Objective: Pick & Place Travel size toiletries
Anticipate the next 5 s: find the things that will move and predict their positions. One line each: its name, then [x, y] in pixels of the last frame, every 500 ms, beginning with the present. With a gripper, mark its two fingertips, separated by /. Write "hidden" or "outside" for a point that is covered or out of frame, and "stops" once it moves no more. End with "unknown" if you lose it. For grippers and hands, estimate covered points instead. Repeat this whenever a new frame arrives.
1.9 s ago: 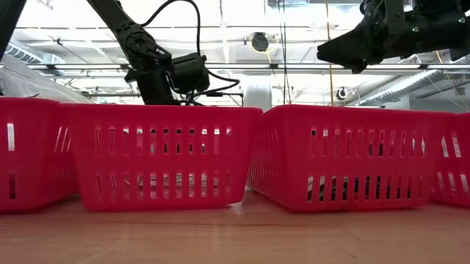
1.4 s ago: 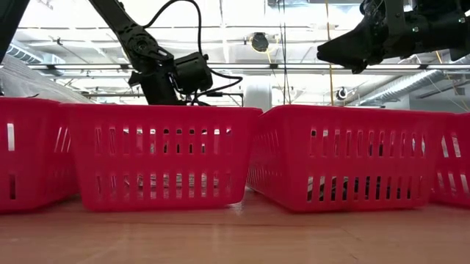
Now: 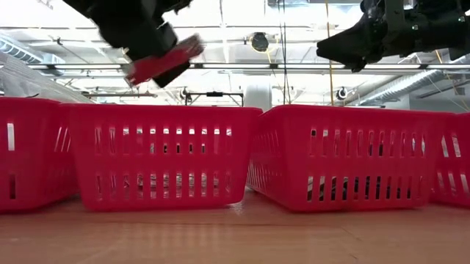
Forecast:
red toiletry pack: [164, 61] [177, 81] hidden hidden hidden hidden hidden hidden hidden hidden hidden
red toiletry pack: hidden hidden hidden hidden hidden hidden hidden hidden hidden [175, 93] [171, 81]
robot's left gripper: [172, 65]/[166, 59] [186, 90]/[178, 74] [201, 98]/[187, 68] [187, 113]/[192, 110] [177, 161]/[189, 162] [172, 185]/[183, 187] [173, 187]/[176, 188] [179, 177]/[180, 177] [195, 122]/[196, 122] [197, 104]/[197, 102] [179, 85]/[179, 82]

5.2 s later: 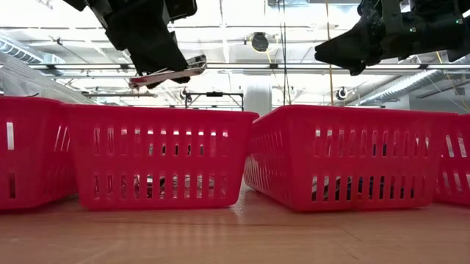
red toiletry pack: [168, 73] [171, 100] hidden hidden hidden hidden hidden hidden hidden hidden hidden
robot's left gripper: [185, 75]/[184, 71] [185, 105]/[183, 99] [194, 114]/[188, 94] [219, 102]/[220, 93] [201, 125]/[208, 121] [214, 153]/[218, 154] [207, 161]/[209, 165] [211, 163]/[210, 166] [208, 172]/[208, 176] [207, 174]/[207, 175] [216, 120]/[216, 120]
robot's right gripper: [315, 50]/[314, 55] [315, 50]/[314, 56] [315, 52]/[314, 58] [316, 53]/[314, 58] [315, 54]/[313, 59] [309, 63]/[308, 68] stops

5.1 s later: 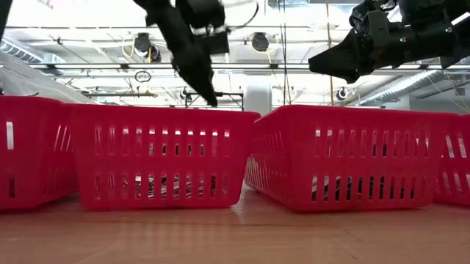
robot's left gripper: [217, 106]/[217, 106] [187, 77]/[184, 75] [162, 102]/[159, 99] [155, 129]/[153, 126] [164, 134]/[157, 121] [206, 97]/[206, 93] [229, 127]/[233, 126] [233, 161]/[235, 167] [231, 167]/[231, 169] [231, 168]/[231, 168] [222, 174]/[222, 176]

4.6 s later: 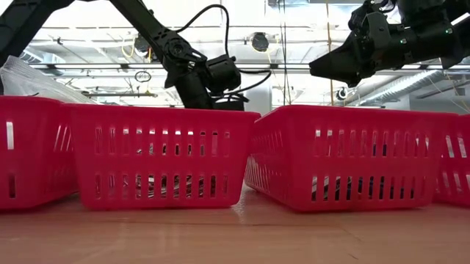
red toiletry pack: hidden hidden hidden hidden [193, 90] [164, 77] [166, 82] hidden hidden hidden hidden
robot's left gripper: [228, 169]/[229, 169] [222, 176]/[222, 177] [222, 183]/[222, 184] [227, 146]/[226, 146] [215, 86]/[214, 85] [199, 76]/[196, 72] [197, 86]/[190, 70] [210, 108]/[207, 105] [198, 145]/[200, 143] [202, 170]/[199, 172] [199, 187]/[197, 188]

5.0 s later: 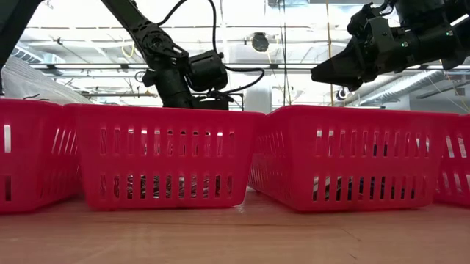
red toiletry pack: hidden hidden [175, 70] [177, 89] [178, 120] hidden hidden hidden hidden hidden hidden
robot's left gripper: [199, 187]/[197, 188] [199, 180]/[199, 180] [203, 94]/[202, 92] [200, 74]/[198, 69] [202, 102]/[197, 89] [223, 110]/[218, 97] [239, 123]/[242, 120] [242, 155]/[243, 156] [238, 165]/[238, 168] [232, 166]/[230, 167] [229, 151]/[229, 151]
robot's right gripper: [311, 72]/[310, 77] [311, 72]/[310, 77] [310, 72]/[310, 77] [310, 71]/[310, 76] [310, 70]/[309, 76] [310, 71]/[310, 76] [310, 72]/[310, 77] [312, 77]/[311, 82] [311, 78]/[311, 83] [311, 77]/[311, 82] [309, 81]/[310, 86]

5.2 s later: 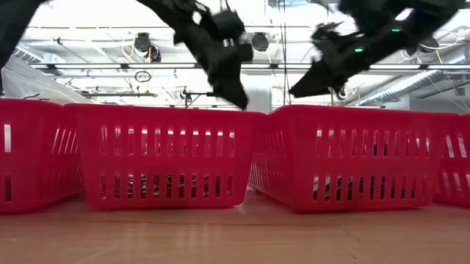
clear plastic toiletry packet: hidden hidden hidden hidden [242, 59] [245, 38] [219, 45] [176, 56] [150, 63] hidden hidden
robot's left gripper: [247, 114]/[248, 108] [219, 52]/[221, 44] [204, 70]/[207, 63] [208, 69]/[209, 61] [213, 48]/[216, 39] [251, 31]/[254, 20] [254, 31]/[255, 29] [225, 37]/[224, 34] [172, 72]/[166, 65] [196, 101]/[184, 66] [168, 33]/outside
robot's right gripper: [295, 90]/[298, 93] [246, 142]/[253, 143] [244, 172]/[249, 172] [244, 148]/[245, 148] [251, 64]/[252, 65] [248, 44]/[249, 46] [248, 41]/[248, 43] [265, 66]/[270, 74] [276, 59]/[281, 68] [277, 61]/[282, 70] [290, 42]/[293, 51]

